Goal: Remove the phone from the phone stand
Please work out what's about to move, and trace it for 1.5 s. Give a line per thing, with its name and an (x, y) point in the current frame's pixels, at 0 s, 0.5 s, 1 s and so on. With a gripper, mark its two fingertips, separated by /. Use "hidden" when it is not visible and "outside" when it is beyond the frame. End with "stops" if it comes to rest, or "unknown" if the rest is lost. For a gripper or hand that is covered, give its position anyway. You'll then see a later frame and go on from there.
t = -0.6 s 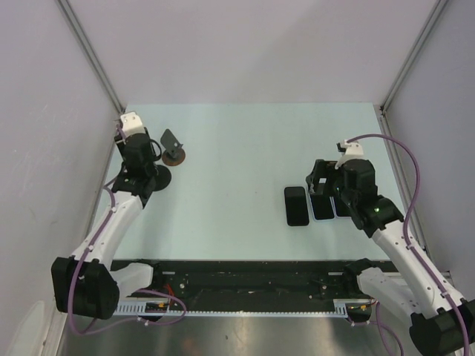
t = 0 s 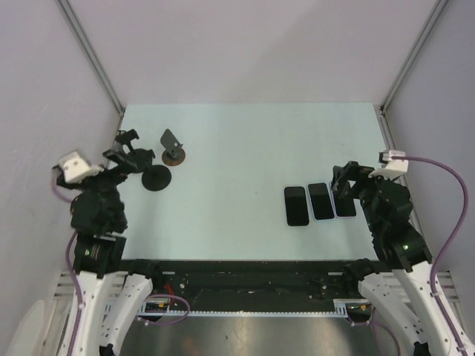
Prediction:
robot's left gripper: (87, 158)/(117, 142) (89, 192)/(115, 176) (92, 194)/(118, 177) (94, 192)/(120, 176)
robot's right gripper: (336, 166)/(365, 170) (372, 169)/(404, 179) (379, 172)/(409, 186) (379, 171)/(408, 185)

